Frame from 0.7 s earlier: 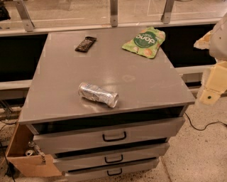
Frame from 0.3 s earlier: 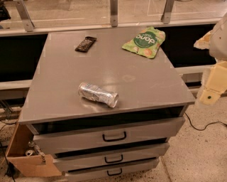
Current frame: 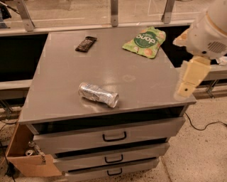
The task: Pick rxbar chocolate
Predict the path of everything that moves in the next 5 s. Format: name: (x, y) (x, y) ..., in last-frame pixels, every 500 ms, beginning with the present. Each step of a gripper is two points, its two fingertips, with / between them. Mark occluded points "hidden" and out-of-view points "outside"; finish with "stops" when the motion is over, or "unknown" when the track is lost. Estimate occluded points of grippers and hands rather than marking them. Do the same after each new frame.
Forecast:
robot gripper: (179, 98)/(174, 43) (136, 81)/(134, 35) (112, 72)/(111, 31) (102, 69)/(101, 29) (92, 69)/(95, 33) (79, 65)/(88, 35) (76, 61)/(87, 36) (78, 56)/(90, 37) (79, 53)/(90, 37) (78, 52)/(88, 37) (76, 52)/(87, 38)

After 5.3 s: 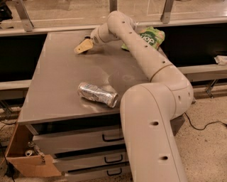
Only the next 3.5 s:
dark chocolate rxbar: (85, 45) (84, 44) (83, 44) (84, 40) (89, 31) (89, 33) (90, 32) (97, 31)
robot gripper: (76, 52)/(86, 38) (76, 50)/(81, 42) (77, 49)/(80, 43) (79, 46)/(81, 40) (83, 37)/(86, 30) (84, 40)/(87, 31) (84, 39)/(87, 31) (93, 38)/(95, 27)

